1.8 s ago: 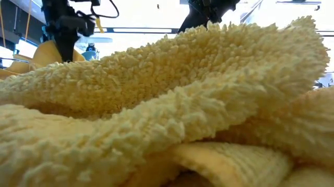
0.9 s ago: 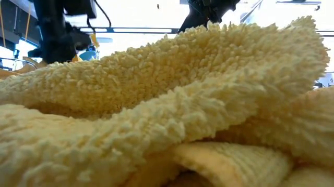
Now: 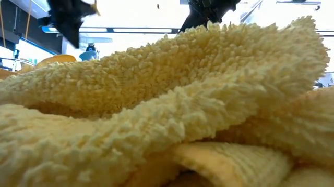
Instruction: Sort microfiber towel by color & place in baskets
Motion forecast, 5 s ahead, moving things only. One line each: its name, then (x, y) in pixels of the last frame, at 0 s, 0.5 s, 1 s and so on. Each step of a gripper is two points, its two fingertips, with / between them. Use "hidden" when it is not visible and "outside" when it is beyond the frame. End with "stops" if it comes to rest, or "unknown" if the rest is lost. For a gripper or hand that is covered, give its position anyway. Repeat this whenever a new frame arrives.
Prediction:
robot's left gripper: (78, 48)/(78, 48) (57, 91)/(57, 91) (71, 75)/(71, 75) (77, 48)/(77, 48) (81, 40)/(81, 40) (79, 40)/(79, 40) (80, 39)/(80, 39) (81, 39)/(81, 39) (84, 39)/(84, 39) stops
robot's right gripper: (178, 45)/(183, 50) (178, 45)/(183, 50) (179, 46)/(183, 51) (225, 68)/(233, 72) outside outside (316, 158)/outside (223, 80)/(224, 80) (254, 60)/(254, 60) (281, 76)/(281, 76) (286, 102)/(286, 102)

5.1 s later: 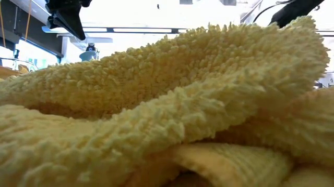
robot's left gripper: (84, 39)/(84, 39) (84, 39)/(84, 39) (84, 39)/(84, 39) (84, 39)/(84, 39) (84, 39)/(84, 39) (93, 32)/(93, 32) (70, 30)/(70, 30) outside outside outside outside
robot's right gripper: (286, 106)/(287, 106) (281, 113)/(285, 112) (280, 98)/(292, 99) (260, 93)/(270, 94) (260, 103)/(270, 104) (252, 64)/(262, 69) (222, 49)/(232, 59) (240, 79)/(256, 93) (244, 82)/(261, 96) (258, 87)/(272, 101) (284, 90)/(291, 103)

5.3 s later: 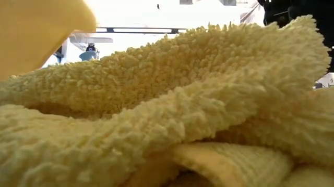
smooth yellow towel: (34, 29) (47, 34) hidden hidden hidden hidden (55, 75) stops
clear plastic basket: hidden (48, 92) (49, 94) (51, 95) (52, 96) (54, 96) stops
robot's left gripper: outside (44, 27)/(44, 27) (24, 84)/(24, 84) (35, 95)/(35, 95) (49, 102)/(46, 102) (54, 97)/(56, 96) (56, 70)/(61, 67) (53, 51)/(60, 47) (53, 24)/(56, 11) (42, 19)/(34, 5) (41, 22)/(26, 11)
robot's right gripper: (282, 91)/(287, 103) (261, 90)/(271, 102) (238, 90)/(252, 101) (220, 89)/(234, 100) (215, 86)/(229, 97) (215, 86)/(229, 97) (222, 88)/(235, 100) (236, 88)/(244, 100) (220, 64)/(223, 80) outside/(184, 10) (209, 44)/(223, 54)

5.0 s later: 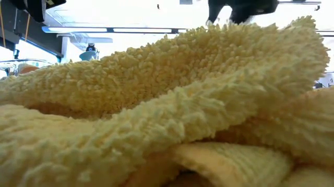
fluffy yellow towel: (162, 99) (164, 99) (167, 99) (185, 68) (261, 57) (226, 44) (224, 39) (197, 26) (117, 23) (63, 29) (65, 44)
ribbed yellow towel: (209, 156) (209, 157) (209, 158) (193, 144) (185, 144) stops
robot's left gripper: (41, 22)/(26, 11) (40, 23)/(24, 13) (39, 23)/(25, 12) outside outside outside (224, 5)/outside outside outside (79, 28)/(79, 28) (88, 90)/(88, 90)
robot's right gripper: (209, 44)/(223, 54) (214, 89)/(250, 103) (270, 119)/(277, 122) (252, 54)/(252, 55) (261, 20)/(261, 20) outside outside outside (216, 7)/(222, 18) (203, 37)/(212, 44) (202, 42)/(211, 49)

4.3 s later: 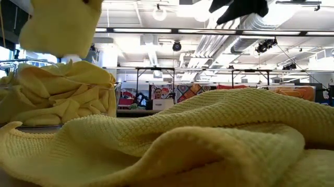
fluffy yellow towel: (63, 23) (65, 38) (67, 53) (67, 61) (66, 59) (64, 57) (62, 60) (57, 71) (55, 70) (55, 66) (55, 66)
smooth yellow towel: (57, 75) (58, 78) (59, 80) (60, 81) (60, 81) (60, 81) (59, 83) stops
robot's left gripper: (85, 3)/(85, 3) (88, 68)/(88, 68) (88, 95)/(92, 93) (89, 70)/(95, 66) (79, 51)/(86, 48) (73, 48)/(80, 45) (68, 61)/(75, 60) (64, 104)/(72, 103) (64, 77)/(72, 76) (77, 39)/(84, 34) (120, 17)/(120, 1)
robot's right gripper: (208, 24)/(216, 33) (202, 42)/(211, 50) (202, 42)/(211, 49) (203, 43)/(211, 50) (203, 43)/(212, 50) (202, 45)/(211, 52) (201, 46)/(210, 52) (201, 45)/(210, 52) (201, 45)/(210, 52) (214, 43)/(222, 52) (252, 37)/(255, 48)

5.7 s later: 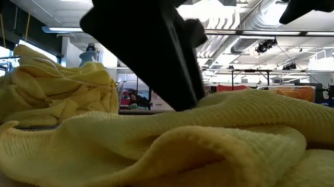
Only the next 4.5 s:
fluffy yellow towel: (55, 66) (55, 66) (55, 66) (55, 66) (55, 69) (55, 79) (51, 86) (46, 86) (40, 86) (41, 86)
ribbed yellow towel: (185, 144) (159, 103) (139, 41) (103, 7) (68, 40) (57, 71) (53, 79) (48, 78) (43, 77) (44, 77)
smooth yellow towel: (58, 84) (58, 84) (58, 84) (58, 84) (58, 85) (56, 91) (51, 95) (46, 95) (40, 95) (41, 95)
yellow towel: (70, 98) (70, 98) (70, 98) (70, 98) (70, 98) (69, 101) (64, 103) (58, 103) (52, 103) (53, 103)
clear plastic basket: (57, 96) (57, 96) (57, 96) (57, 96) (57, 96) (57, 96) (54, 96) (48, 95) (42, 95) (43, 95)
robot's left gripper: (194, 106)/(182, 108) (150, 165)/(149, 165) (134, 16)/(134, 16) outside (75, 31)/(75, 31) (61, 106)/(61, 106) (46, 111)/(46, 111) (36, 110)/(36, 110) (39, 108)/(39, 108) (43, 101)/(50, 101)
robot's right gripper: (276, 21)/(278, 37) (282, 27)/(283, 42) (268, 41)/(271, 50) (283, 76)/(281, 82) (256, 78)/(256, 79) (248, 75)/(249, 76) (248, 74)/(248, 75) (253, 76)/(253, 77) (259, 77)/(259, 79) (263, 78)/(262, 79)

